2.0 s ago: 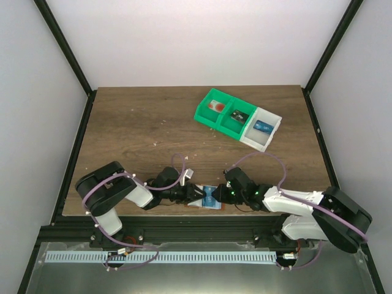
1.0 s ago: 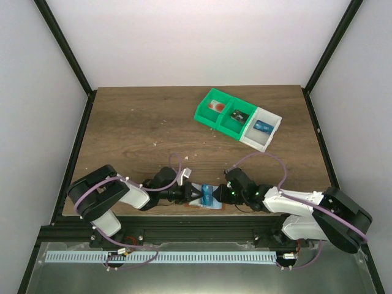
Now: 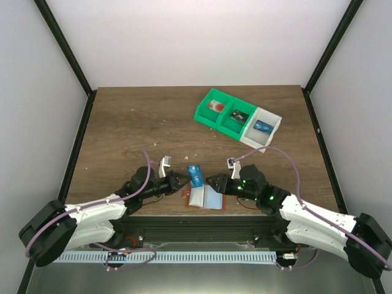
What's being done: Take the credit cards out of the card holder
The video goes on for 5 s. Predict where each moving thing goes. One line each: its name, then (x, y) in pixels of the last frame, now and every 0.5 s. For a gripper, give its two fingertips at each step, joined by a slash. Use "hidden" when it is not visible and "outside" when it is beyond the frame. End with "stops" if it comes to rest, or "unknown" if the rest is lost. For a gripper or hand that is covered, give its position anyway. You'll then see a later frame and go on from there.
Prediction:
blue credit card: (195, 176) (197, 172) (196, 182) (194, 194) (193, 199) (193, 200) (194, 185) (194, 165) (195, 160) (198, 157) (219, 139)
robot's left gripper: (191, 178)/(191, 178) (192, 173)/(192, 173) (186, 177)/(188, 174) (181, 183)/(183, 185) (185, 192)/(185, 192) (186, 192)/(186, 192) (185, 179)/(185, 179) (182, 161)/(182, 161) (181, 158)/(181, 158) (181, 161)/(181, 159) (178, 155)/(187, 156)
robot's right gripper: (206, 180)/(212, 181) (198, 179)/(201, 180) (201, 179)/(201, 179) (201, 198)/(201, 198) (201, 205)/(201, 205) (201, 206)/(201, 206) (199, 195)/(202, 193) (193, 174)/(195, 176) (201, 167)/(201, 168) (203, 167)/(203, 167) (221, 145)/(221, 145)

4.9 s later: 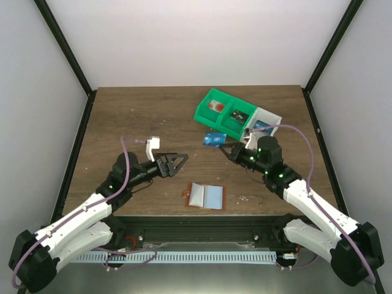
blue credit card: (214, 140) (248, 131) (263, 125) (263, 124) (262, 125) (261, 125) (260, 126) (262, 125) (262, 124) (262, 126) (263, 127)
robot's left gripper: (178, 155)/(187, 156) (168, 160)/(183, 165) (163, 159)/(179, 167) (162, 158)/(177, 166) stops
robot's right gripper: (221, 146)/(221, 146) (255, 134)/(255, 134) (268, 123)/(268, 123) (266, 126)/(266, 126) (264, 126)/(264, 126) (263, 126)/(264, 127) (264, 126)/(264, 126) (267, 124)/(267, 124) (266, 122)/(268, 124) (265, 118)/(270, 124) (259, 112)/(265, 119)

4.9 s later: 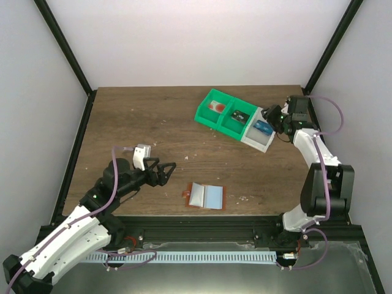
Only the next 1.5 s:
robot's left gripper: (160, 160)/(175, 164) (166, 171)/(182, 170) (157, 133)/(176, 133) (140, 117)/(161, 118)
robot's right gripper: (262, 111)/(268, 118) (246, 137)/(252, 141) (247, 120)/(260, 122) (246, 116)/(262, 117)

